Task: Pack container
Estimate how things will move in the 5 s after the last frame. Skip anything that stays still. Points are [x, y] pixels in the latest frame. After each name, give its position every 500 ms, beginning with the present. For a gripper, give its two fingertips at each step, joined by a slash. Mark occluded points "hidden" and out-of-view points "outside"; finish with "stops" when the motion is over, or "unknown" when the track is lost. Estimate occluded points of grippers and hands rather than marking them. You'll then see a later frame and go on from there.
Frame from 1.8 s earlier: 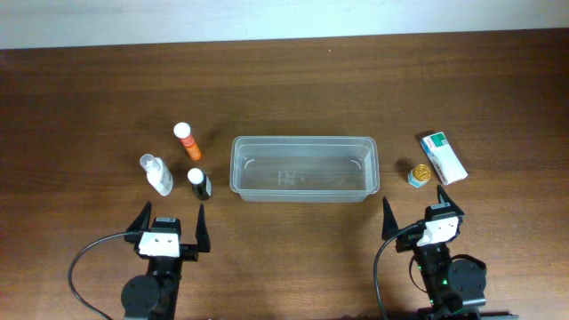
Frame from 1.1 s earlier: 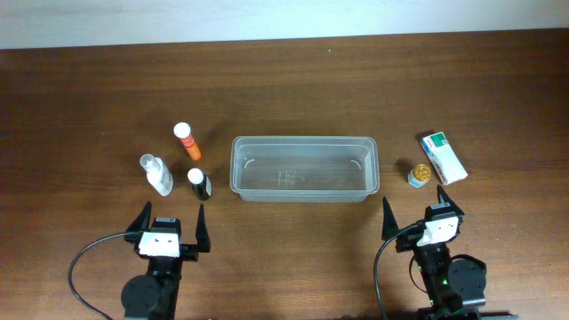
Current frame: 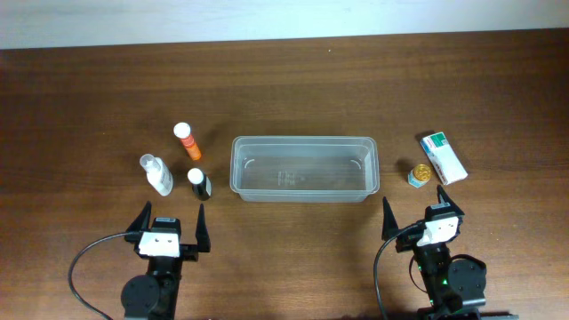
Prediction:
robot's left gripper: [152, 203]/[200, 205] [148, 199]/[197, 202] [142, 190]/[204, 207] [123, 140]/[190, 167] [156, 134]/[204, 151] [135, 123]/[186, 134] [95, 142]/[148, 140] [117, 152]/[164, 149] [132, 159]/[175, 157] [134, 158]/[175, 158] [138, 159]/[171, 160]

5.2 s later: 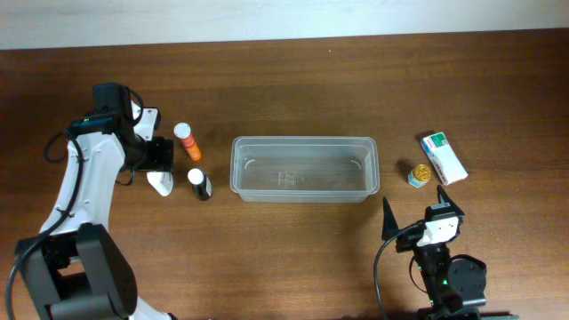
white squeeze bottle: [157, 175] [157, 175] [157, 175] [157, 175] [157, 175] [155, 173] [148, 158] [170, 126] [236, 125] [261, 133] [258, 138]
robot's left gripper: [140, 163]/[172, 163] [145, 163]/[168, 164] [150, 162]/[163, 162] [144, 165]/[169, 165] [147, 171]/[168, 171] [151, 171]/[163, 171] [132, 144]/[145, 144] [152, 111]/[166, 112] [233, 112]/[247, 115] [258, 121]/[270, 123] [255, 129]/[268, 130]

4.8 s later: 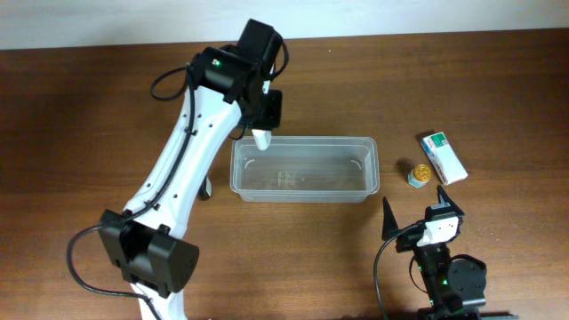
white squeeze bottle: [260, 131] [254, 149] [255, 152] [252, 156] stops
robot's left gripper: [255, 119]/[268, 120] [251, 139]/[264, 139] [254, 142]/[266, 142] [250, 148]/[261, 149] [250, 151]/[262, 152] [248, 151]/[264, 153] [243, 138]/[266, 141] [194, 107]/[232, 108] [162, 115]/[200, 114] [172, 127]/[207, 126] [179, 136]/[212, 135]

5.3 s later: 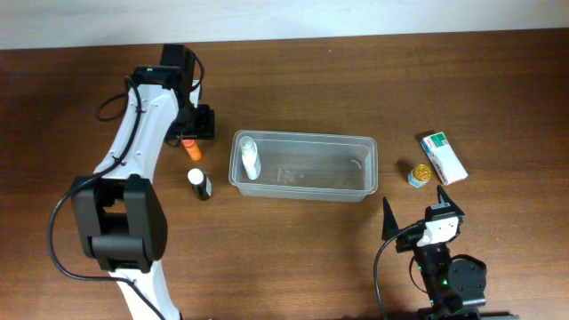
orange tube with white cap: [188, 141] [187, 142] [185, 145] [182, 132] [231, 146] [251, 164] [250, 170] [247, 175] [247, 179] stops
robot's left gripper: [179, 136]/[208, 136] [177, 139]/[194, 138] [181, 139]/[190, 139] [175, 124]/[186, 123] [222, 139]/[234, 142] [242, 156]/[253, 159] [244, 166]/[254, 168] [239, 172]/[249, 175] [239, 170]/[250, 173] [238, 178]/[252, 181] [236, 178]/[255, 181]

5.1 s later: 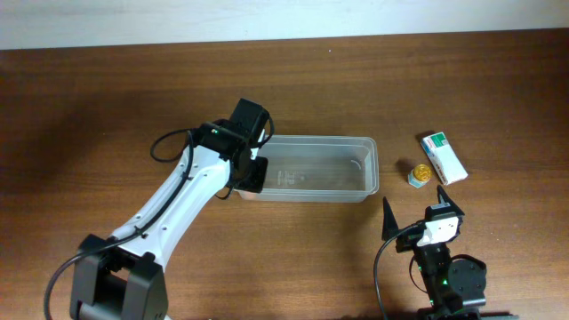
robot's left gripper: [236, 178]/[256, 182] [228, 149]/[258, 153] [174, 154]/[205, 152] [185, 180]/[213, 178] [190, 184]/[217, 181] [185, 189]/[206, 185] [190, 188]/[201, 186] [172, 119]/[186, 118] [231, 88]/[244, 98] [314, 133]/[319, 148] [305, 151]/[308, 164]

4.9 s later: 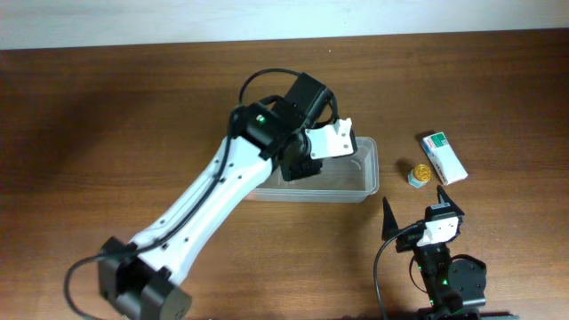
robot's left gripper: [308, 148]/[311, 162] [285, 154]/[289, 166] [282, 158]/[290, 169] [272, 162]/[285, 164] [270, 169]/[282, 170] [269, 171]/[281, 173] [267, 174]/[280, 176] [265, 174]/[281, 176] [264, 173]/[280, 175] [265, 165]/[281, 168] [268, 153]/[285, 156]

